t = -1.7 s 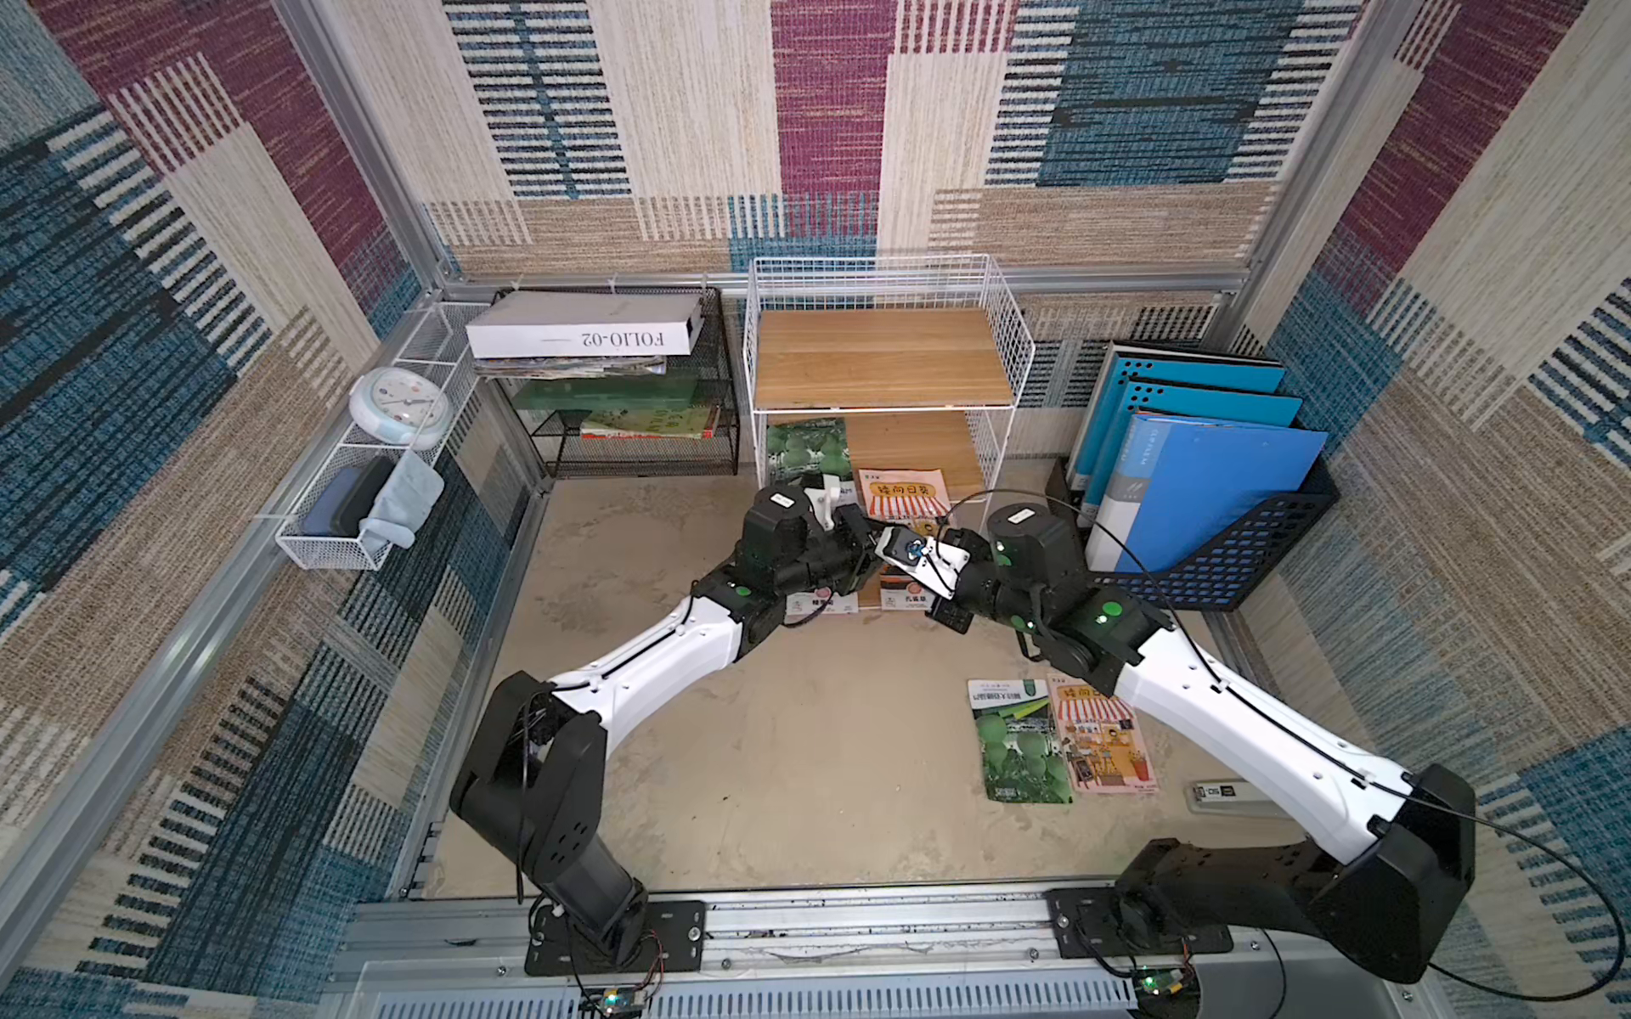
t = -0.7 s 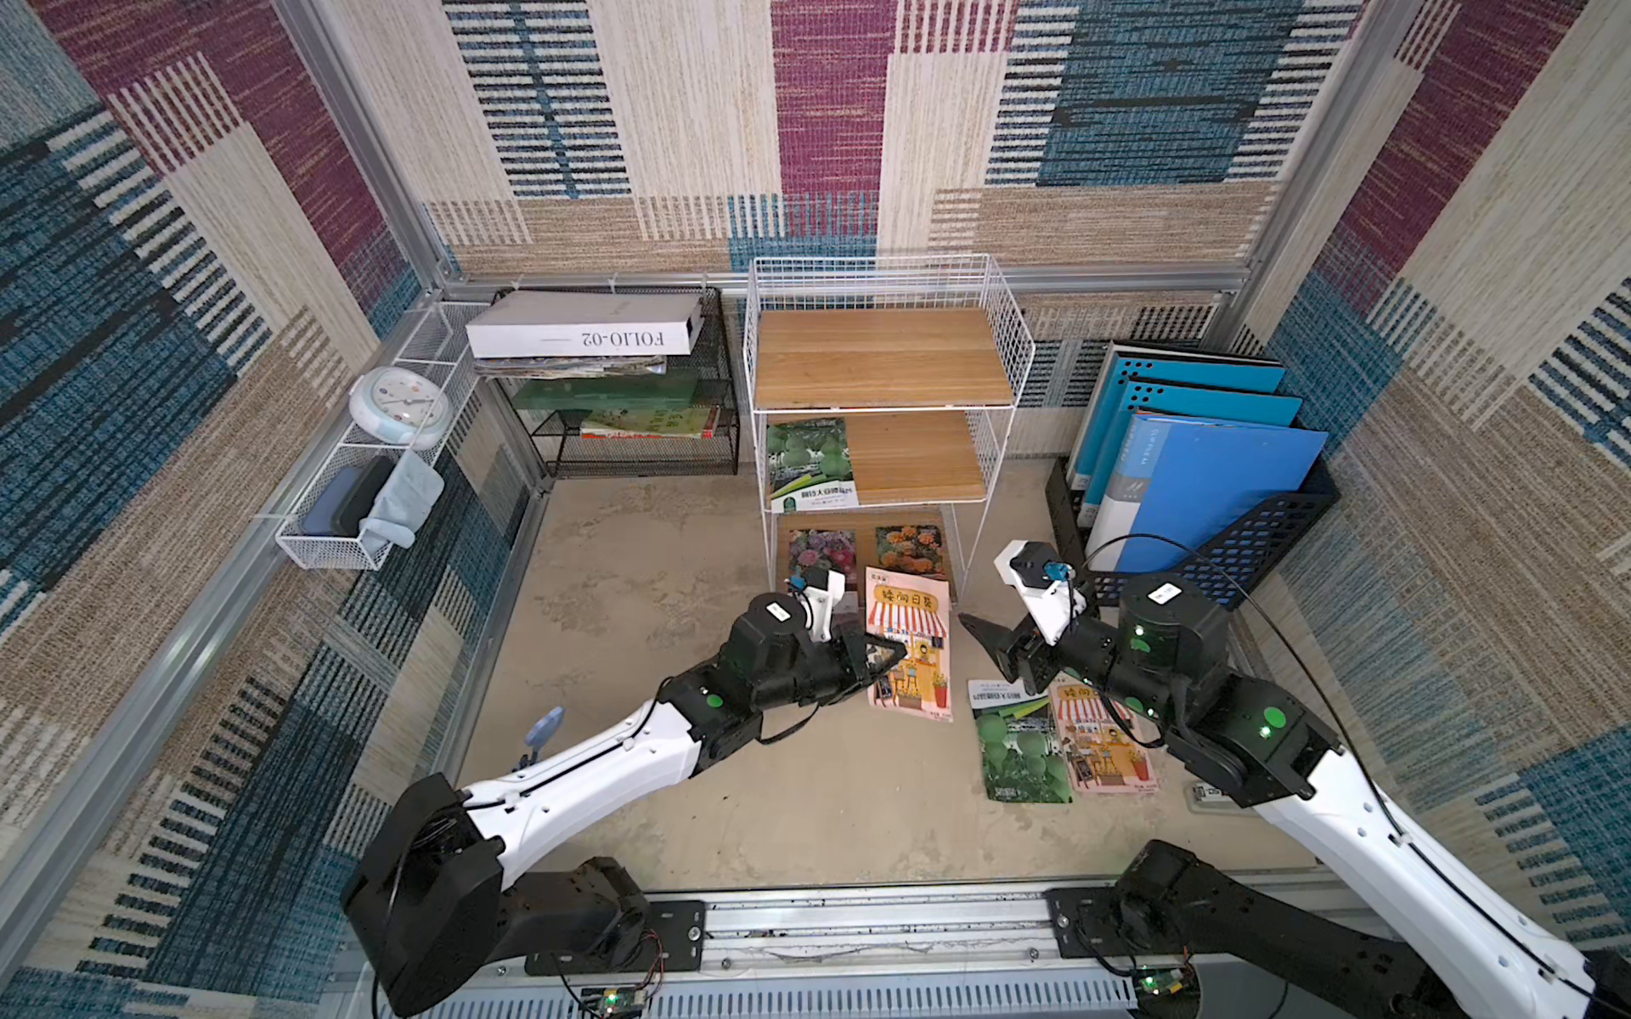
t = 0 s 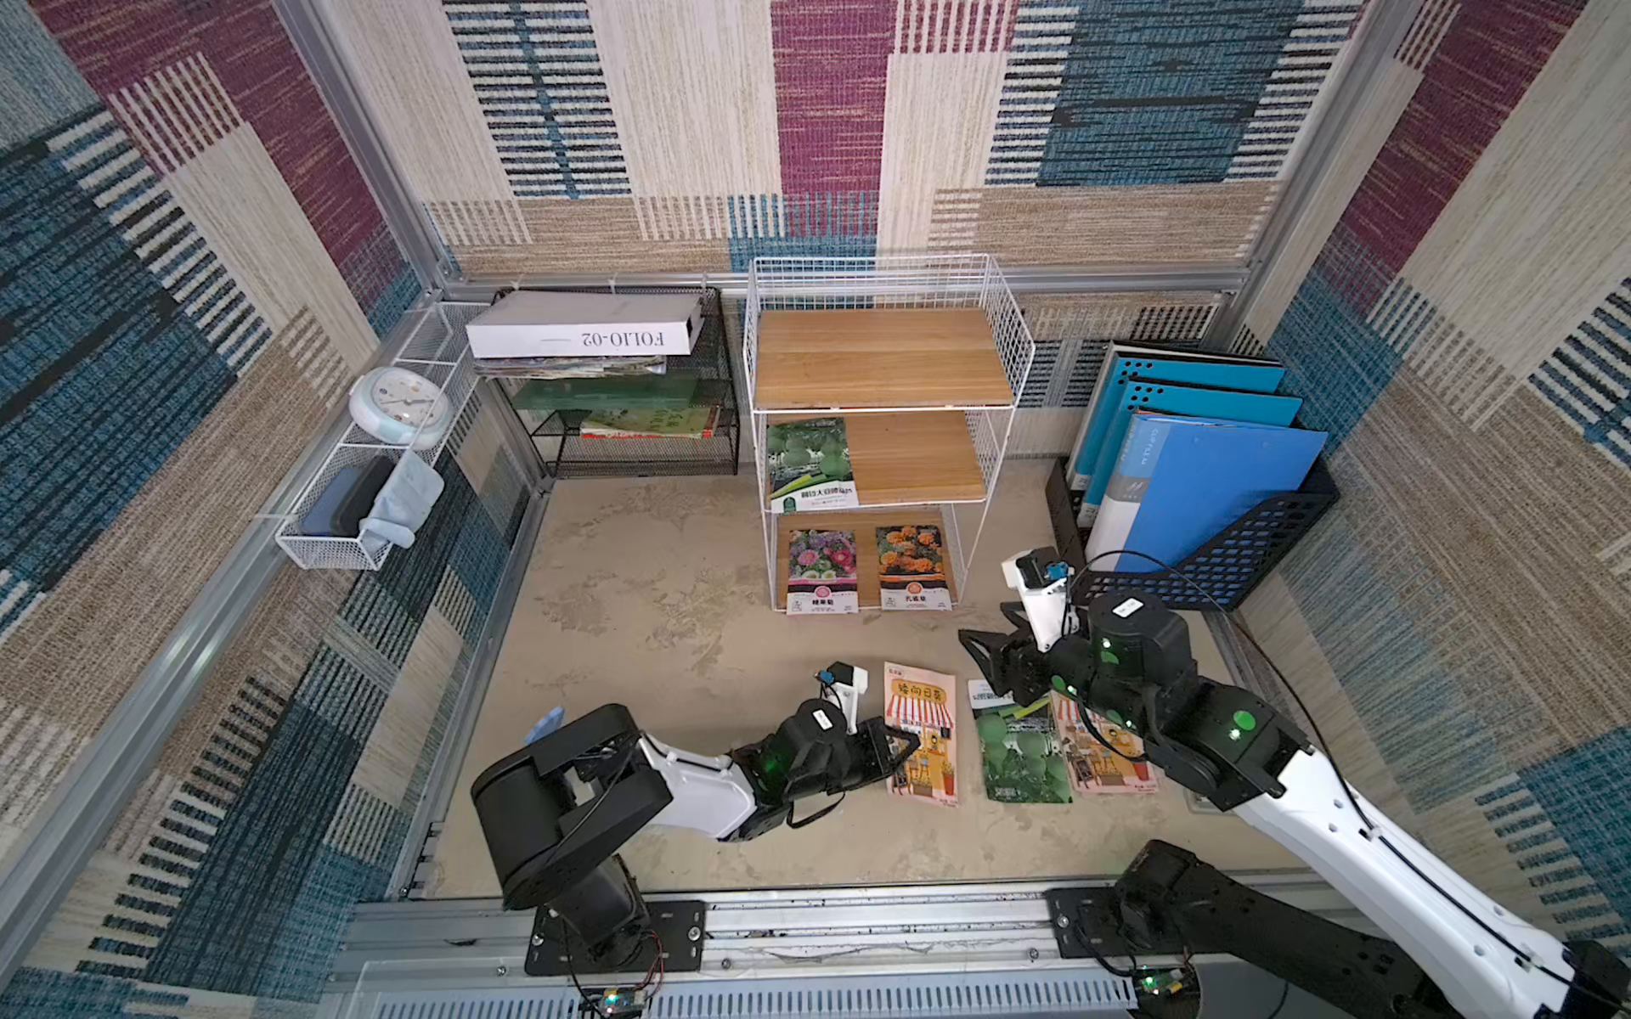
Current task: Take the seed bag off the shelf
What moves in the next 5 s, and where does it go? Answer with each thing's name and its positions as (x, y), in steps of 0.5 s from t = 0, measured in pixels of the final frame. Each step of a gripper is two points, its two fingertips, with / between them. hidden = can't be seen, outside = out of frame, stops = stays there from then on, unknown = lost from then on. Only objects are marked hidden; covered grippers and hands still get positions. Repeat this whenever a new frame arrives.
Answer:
green gourd seed bag: (810, 464) (810, 464) (810, 464) (810, 464) (810, 464) (810, 464) (810, 464) (810, 464) (808, 467) (811, 473) (825, 501)
robot's left gripper: (916, 743)/(918, 742) (926, 746)/(927, 745) (930, 746)/(932, 745) (918, 754)/(943, 742) (886, 756)/(938, 741) (821, 726)/(882, 713) (773, 679)/(810, 648) (774, 650)/(801, 618) (768, 648)/(796, 616) (767, 641)/(795, 610) (755, 607)/(780, 569)
robot's right gripper: (961, 634)/(1001, 609) (961, 640)/(1002, 618) (960, 643)/(1001, 621) (960, 643)/(1001, 621) (958, 644)/(999, 621) (929, 609)/(966, 574) (856, 574)/(869, 533) (820, 534)/(829, 501) (813, 519)/(819, 496) (816, 511)/(816, 508) (832, 539)/(832, 537)

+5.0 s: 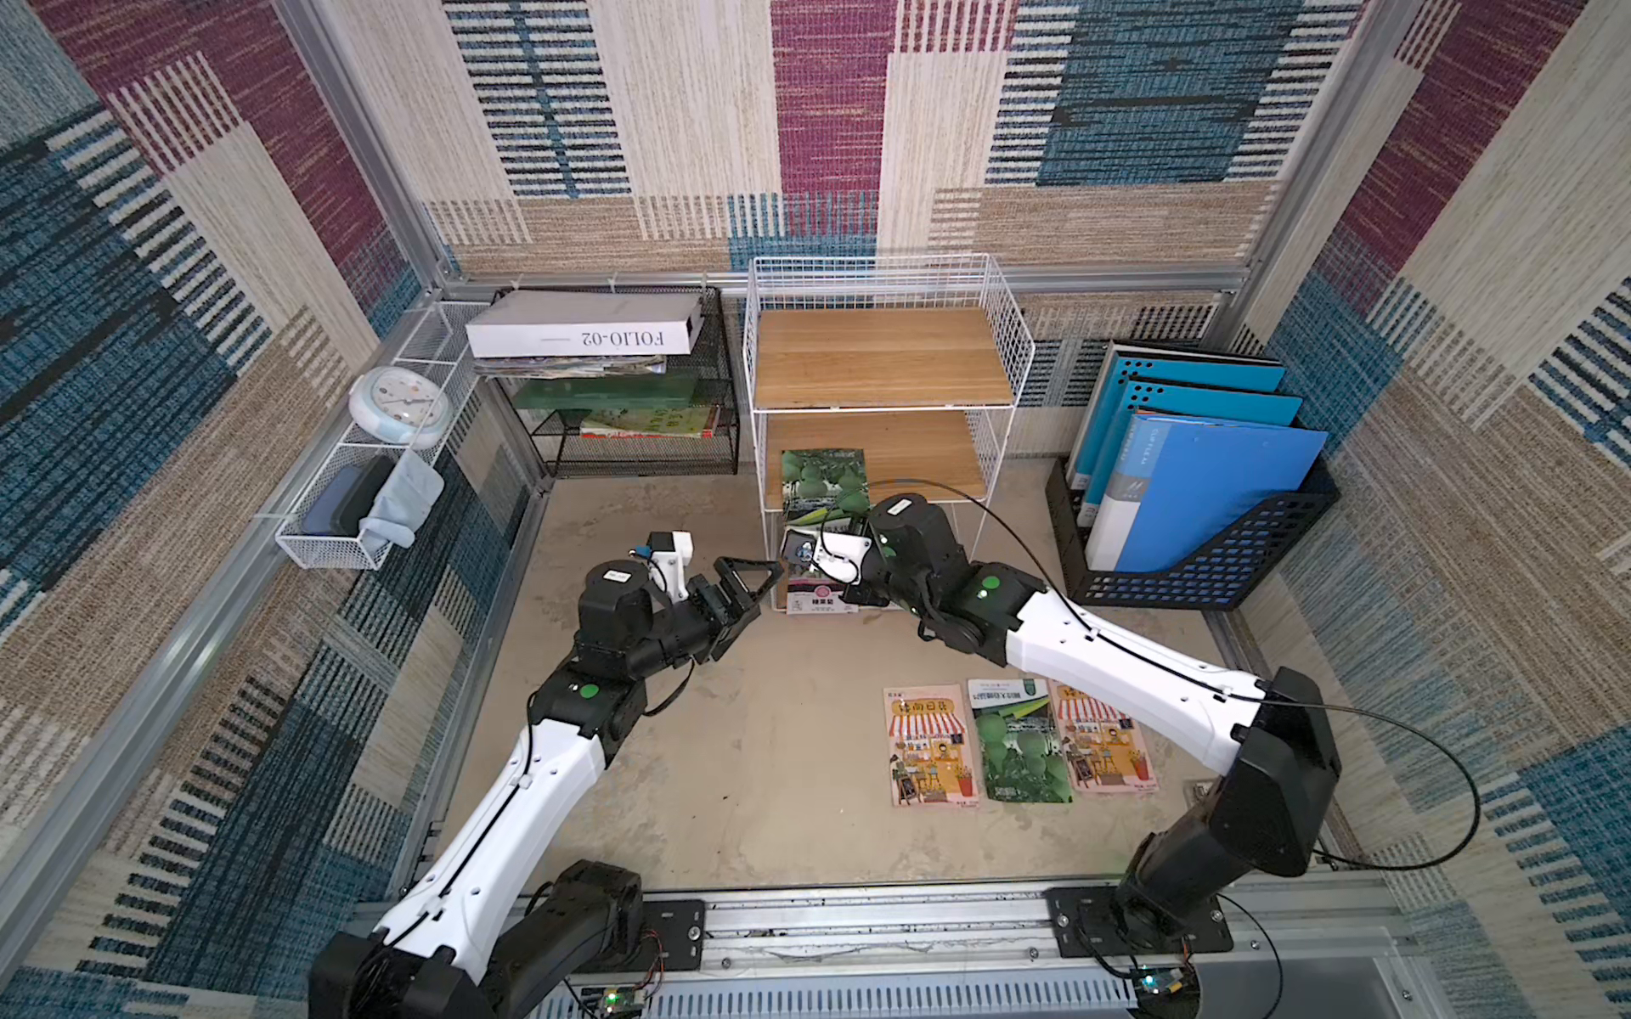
green gourd seed bag: (826, 499) (818, 518) (809, 536) (807, 541) (807, 558) (813, 637) (817, 712) (825, 716) (834, 721) (833, 732) (832, 743)
robot's left gripper: (755, 607)/(780, 569) (769, 569)/(788, 526) (777, 562)/(792, 534) (793, 551)/(794, 549) (791, 554)/(792, 552) (802, 643)/(803, 641) (810, 715)/(812, 714) (823, 732)/(825, 731) (832, 736)/(833, 735) (818, 724)/(820, 723) (819, 745)/(821, 744)
robot's right gripper: (832, 539)/(832, 537) (823, 587)/(824, 585) (812, 595)/(812, 592) (811, 600)/(811, 598) (818, 622)/(830, 573) (875, 656)/(906, 600) (876, 688)/(915, 641) (888, 691)/(930, 649) stops

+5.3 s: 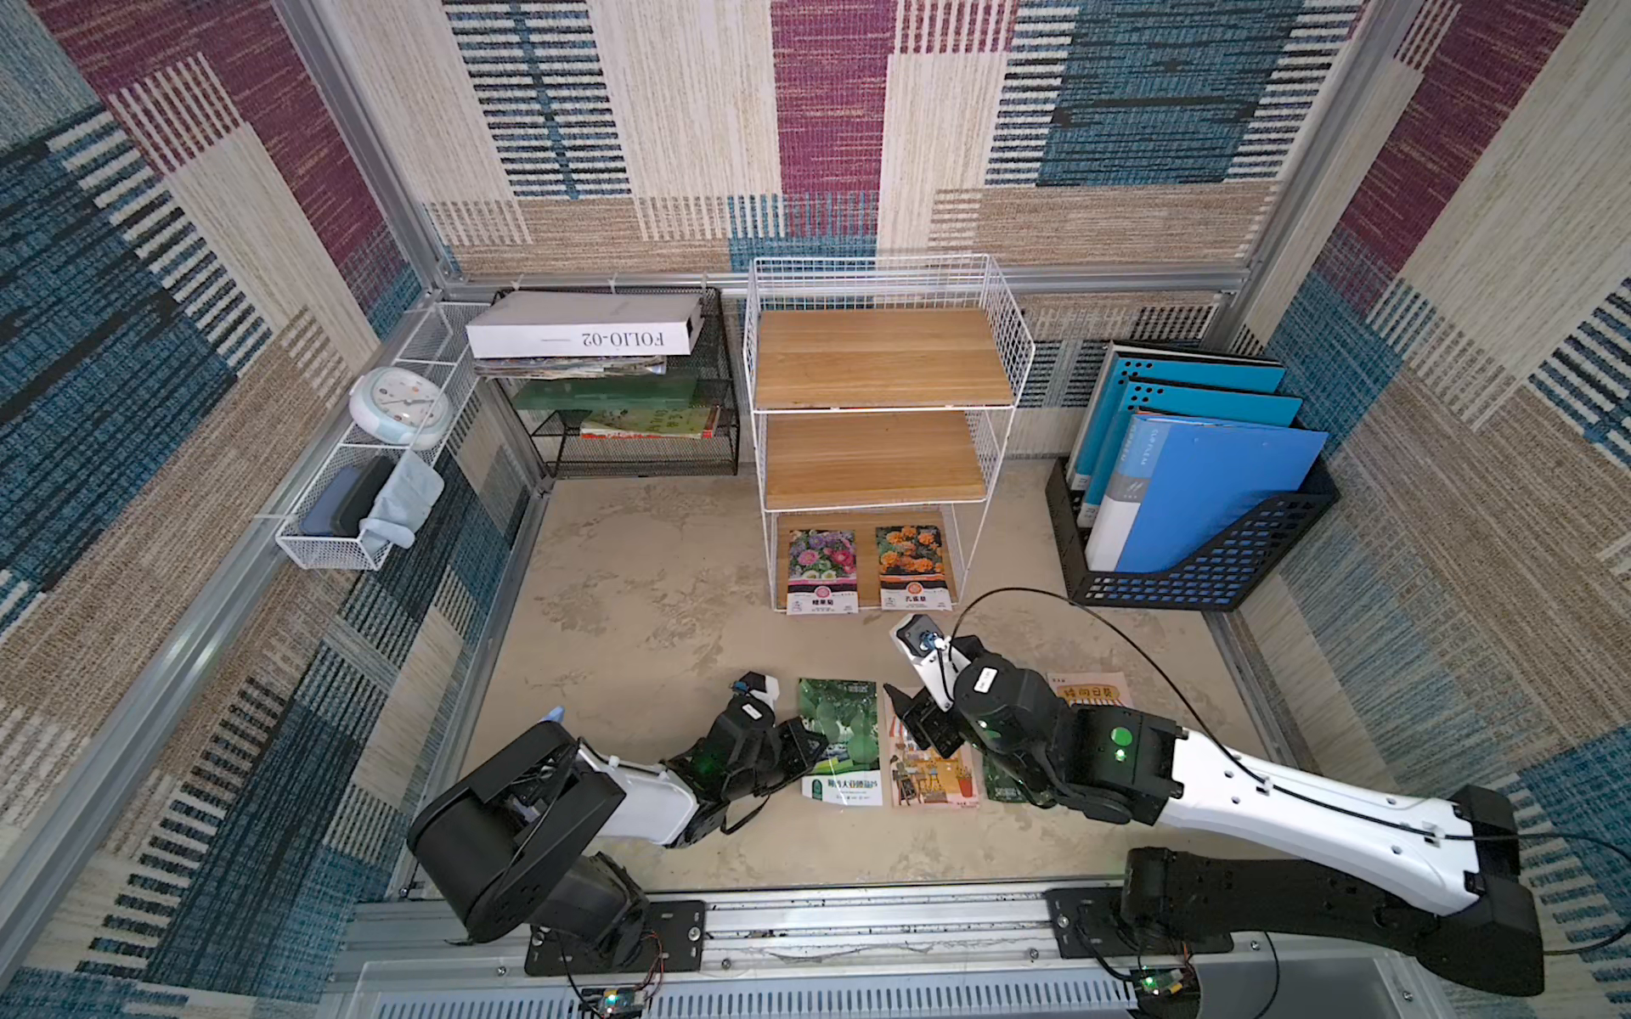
robot's left gripper: (825, 743)/(827, 742) (831, 741)/(833, 740) (829, 741)/(837, 736) (820, 739)/(844, 725) (788, 750)/(822, 732) (775, 753)/(822, 734) (789, 727)/(830, 707) (791, 720)/(830, 700) (789, 718)/(829, 698) (790, 717)/(829, 697) (796, 704)/(835, 684)
robot's right gripper: (888, 686)/(931, 645) (889, 686)/(932, 644) (890, 686)/(933, 644) (891, 685)/(935, 644) (896, 691)/(941, 648) (899, 670)/(936, 627) (899, 638)/(930, 596) (894, 627)/(924, 587) (889, 615)/(913, 583) (897, 615)/(903, 607) (902, 606)/(903, 604)

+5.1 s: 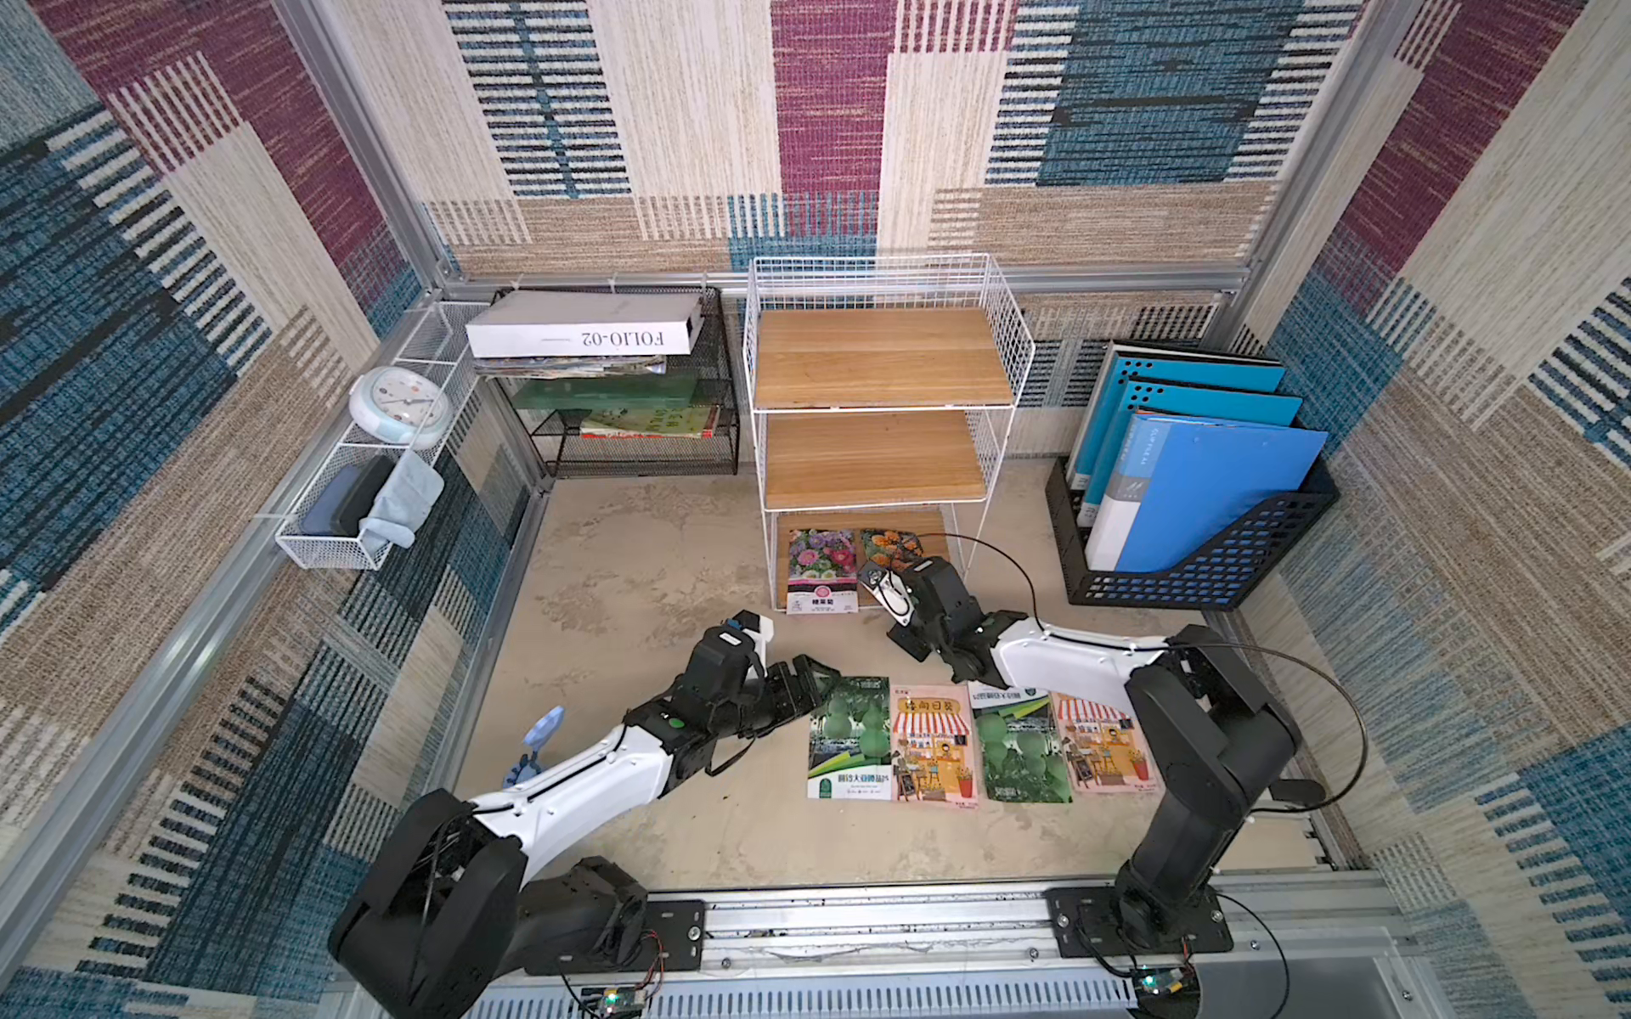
orange marigold seed bag: (894, 566) (888, 569) (883, 572) (882, 574) (882, 576) (888, 573) (889, 588) (879, 619) (855, 643) (862, 634) (867, 634)
robot's left gripper: (800, 699)/(839, 678) (844, 646)/(879, 617) (870, 623)/(906, 591) (872, 622)/(906, 589) (885, 606)/(901, 589) (896, 596)/(898, 594) (893, 596)/(895, 594) (871, 649)/(873, 648) (834, 668)/(836, 669) (842, 657)/(843, 658) (845, 658)/(846, 659)
robot's right gripper: (903, 605)/(904, 603) (906, 610)/(908, 609) (916, 614)/(917, 613) (905, 615)/(906, 614) (904, 616)/(905, 614) (904, 618)/(907, 615) (907, 650)/(957, 603) (906, 656)/(953, 620) (895, 655)/(926, 626) (886, 660)/(902, 625) (888, 650)/(892, 628)

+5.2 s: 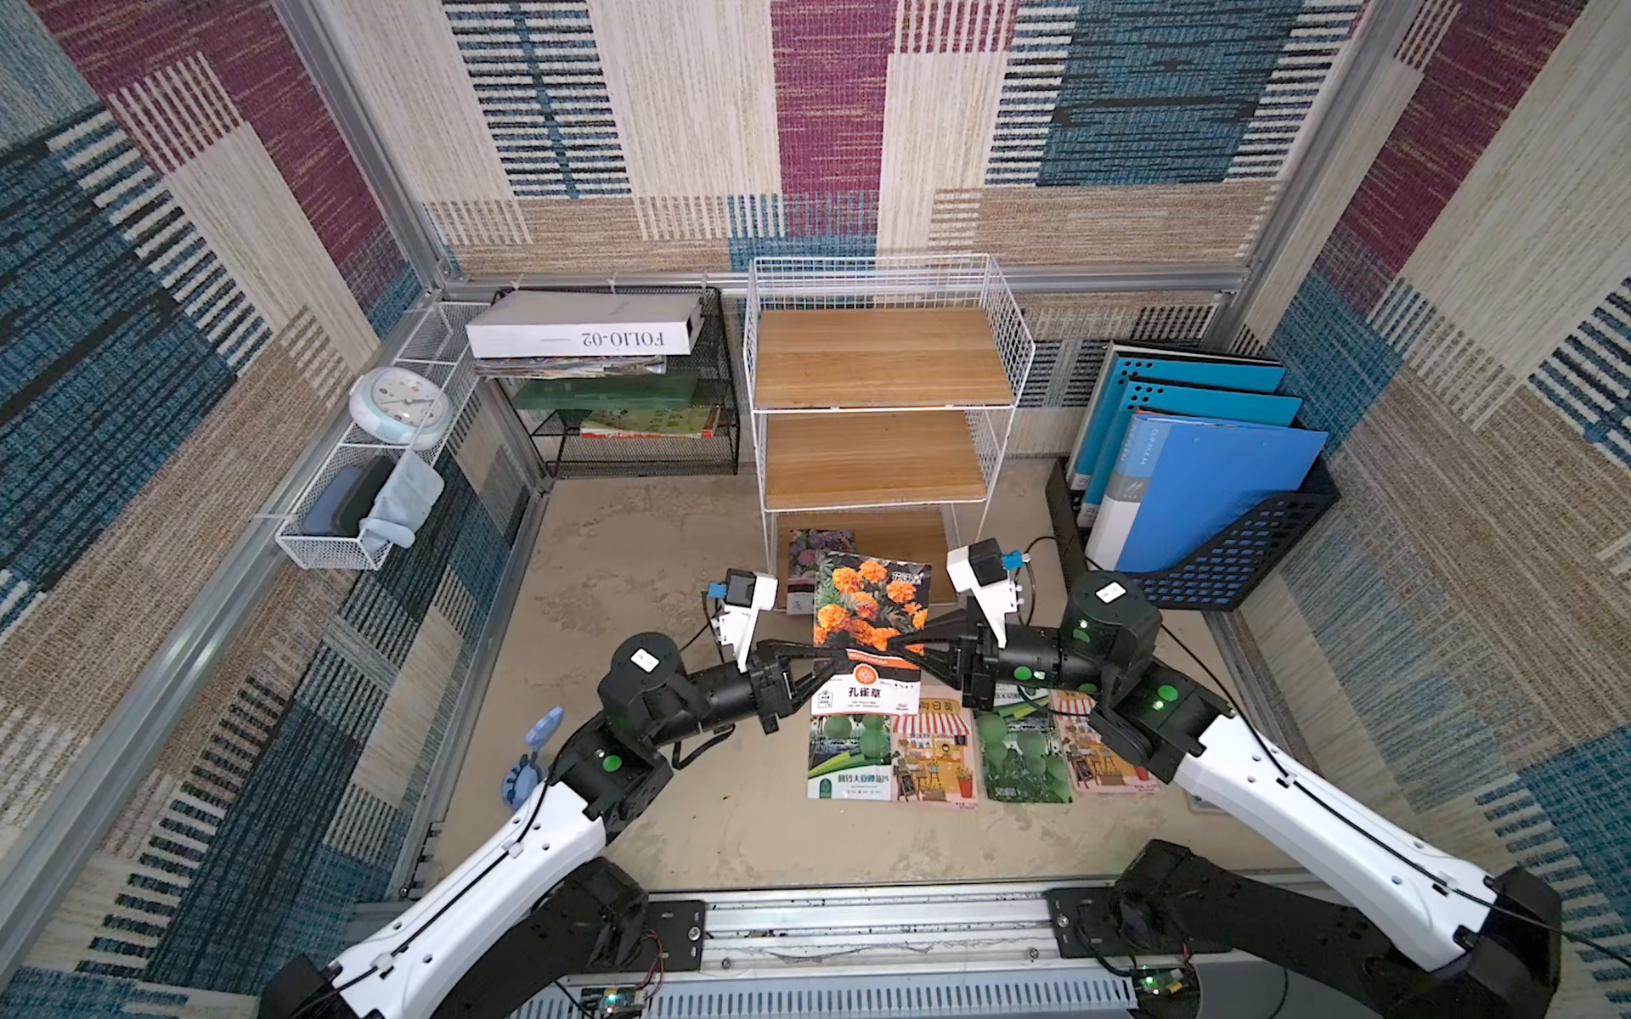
orange marigold seed bag: (869, 634) (862, 627) (834, 634) (727, 693) (675, 723) (663, 732) stops
robot's left gripper: (844, 655)/(845, 656) (811, 639)/(845, 664) (709, 642)/(771, 654) (710, 636)/(769, 649) (710, 652)/(769, 664) (712, 655)/(771, 667) (713, 659)/(772, 670) (710, 664)/(769, 675) (709, 673)/(767, 682) (718, 715)/(774, 703) (731, 725)/(786, 699)
robot's right gripper: (889, 641)/(889, 639) (888, 619)/(889, 617) (853, 636)/(854, 635) (732, 699)/(734, 698) (680, 720)/(681, 720) (670, 724)/(672, 724) (668, 730)/(686, 731) (677, 721)/(706, 723) (727, 706)/(758, 702) (853, 651)/(873, 634) (823, 636)/(837, 606)

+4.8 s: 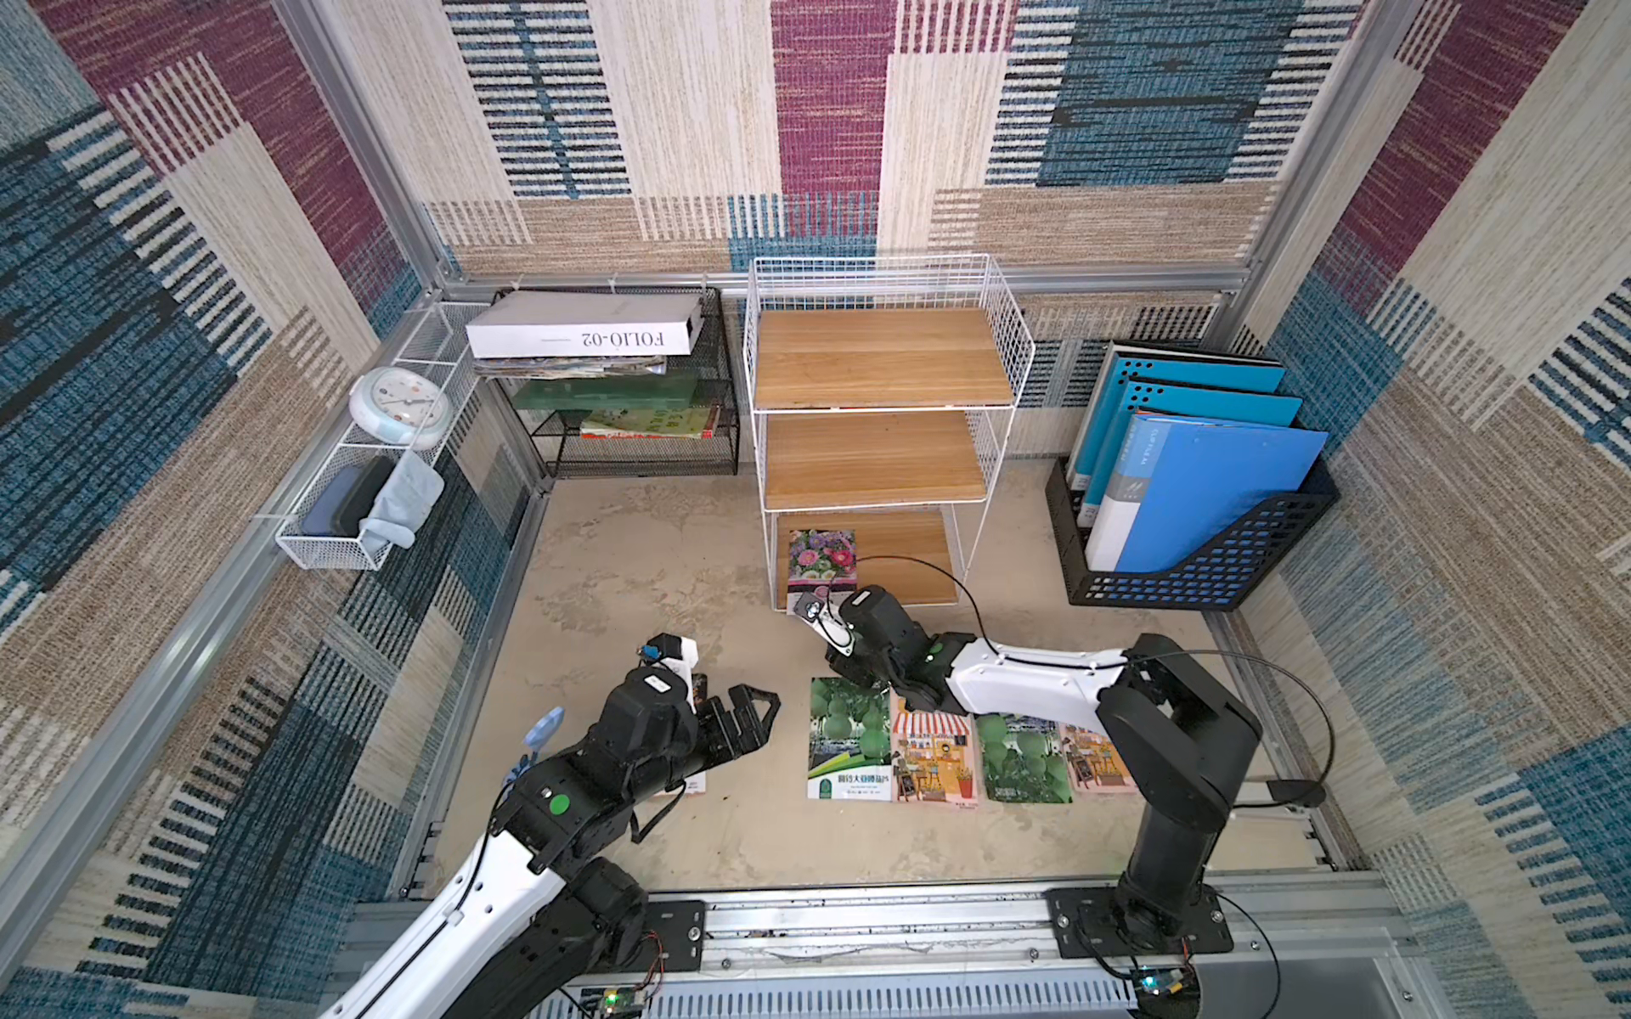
pink and purple flower seed bag: (821, 571) (821, 571) (821, 569) (823, 566) (837, 571) (854, 583) (846, 595) (838, 607) (820, 621) (793, 614) (781, 615)
robot's left gripper: (721, 724)/(777, 700) (730, 718)/(783, 689) (728, 716)/(778, 685) (725, 717)/(775, 685) (725, 722)/(774, 690) (733, 707)/(776, 668) (751, 661)/(788, 618) (763, 637)/(788, 587) (772, 631)/(785, 574) (778, 610)/(780, 599) (774, 606)/(775, 604)
robot's right gripper: (833, 641)/(849, 616) (816, 632)/(827, 600) (811, 618)/(820, 588) (816, 613)/(820, 600) (826, 616)/(827, 615) (842, 615)/(843, 614) (851, 600)/(851, 598) (847, 610)/(848, 608) (824, 625)/(825, 622) (801, 649)/(801, 647) (797, 680)/(813, 631)

